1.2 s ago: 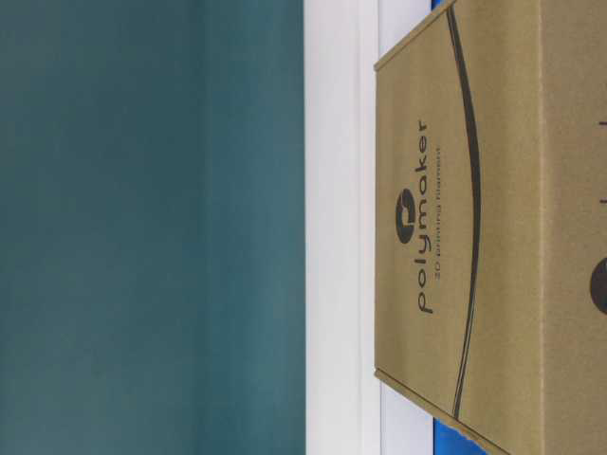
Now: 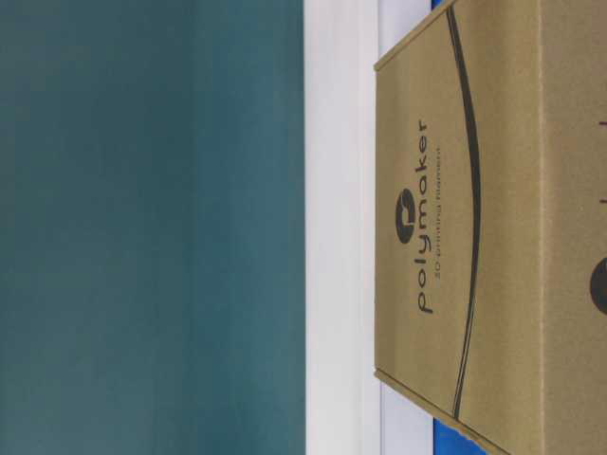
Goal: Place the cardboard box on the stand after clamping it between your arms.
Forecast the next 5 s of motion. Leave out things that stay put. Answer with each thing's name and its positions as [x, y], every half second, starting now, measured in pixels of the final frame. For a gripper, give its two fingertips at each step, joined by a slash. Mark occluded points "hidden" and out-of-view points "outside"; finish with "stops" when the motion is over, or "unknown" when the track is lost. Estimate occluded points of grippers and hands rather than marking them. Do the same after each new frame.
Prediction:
brown cardboard box: [507, 226] [507, 226] [507, 226] [507, 224] [482, 224] [365, 219] [247, 213] [236, 214] [240, 211] [240, 213] [242, 215]
left gripper: outside outside [439, 441]/[479, 453] [448, 419]/[487, 448] [433, 402]/[470, 444] [325, 401]/[355, 440] [216, 400]/[241, 437] [210, 388]/[230, 415] [211, 369]/[227, 389] [212, 356]/[224, 372] [214, 345]/[224, 357]
right gripper: outside outside [465, 11]/[498, 0] [467, 29]/[500, 8] [449, 46]/[482, 16] [351, 42]/[379, 11] [252, 37]/[277, 6] [247, 52]/[267, 24] [255, 72]/[270, 48] [266, 82]/[278, 65] [278, 89]/[289, 77]

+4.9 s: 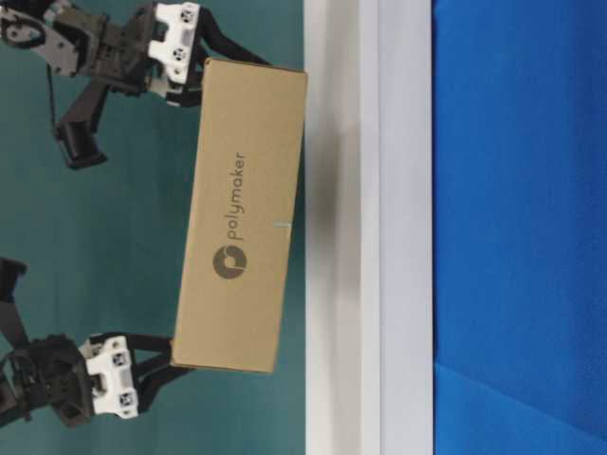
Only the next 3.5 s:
brown cardboard box: [240, 216] [255, 215] [270, 216] [282, 214] [294, 213] [298, 219] [301, 225] [301, 225]
left gripper: [212, 347]/[223, 359] [227, 344]/[237, 356] [249, 347]/[257, 357] [263, 344]/[271, 353] [278, 341]/[285, 349] [271, 358]/[278, 363] [246, 382]/[254, 385] [178, 409]/[186, 414]
right gripper: [275, 88]/[286, 77] [284, 89]/[295, 78] [289, 90]/[299, 79] [294, 91]/[304, 81] [299, 92]/[308, 82] [298, 87]/[308, 78] [282, 77]/[293, 67] [212, 54]/[228, 41]

